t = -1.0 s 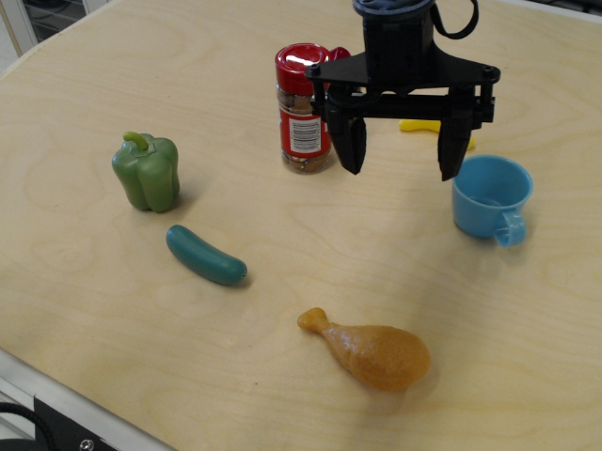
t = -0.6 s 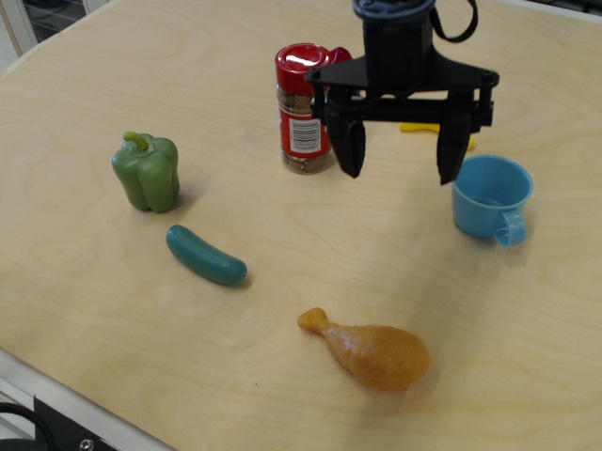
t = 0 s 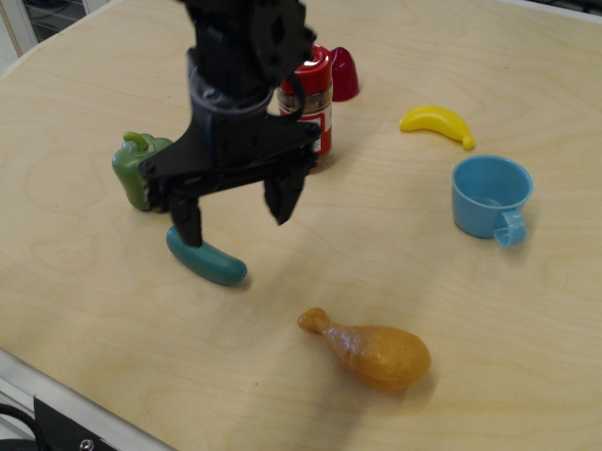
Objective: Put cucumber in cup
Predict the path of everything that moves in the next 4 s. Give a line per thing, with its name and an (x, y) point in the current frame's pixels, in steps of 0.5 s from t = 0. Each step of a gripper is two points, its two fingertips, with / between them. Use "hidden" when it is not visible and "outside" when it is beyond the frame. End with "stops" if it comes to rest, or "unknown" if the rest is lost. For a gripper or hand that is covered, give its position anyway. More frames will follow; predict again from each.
dark green toy cucumber: (205, 257) (205, 257) (205, 257) (215, 252) (234, 240) (356, 192) (458, 168) (489, 179) (482, 184)
black robot gripper: (195, 246)/(281, 225) (185, 284)/(249, 236) (199, 301)/(256, 248) (218, 289)/(259, 252) (235, 279)/(268, 259) (343, 225)/(385, 218) (436, 198)/(480, 198) (466, 209)/(510, 211) (452, 214)/(530, 217)

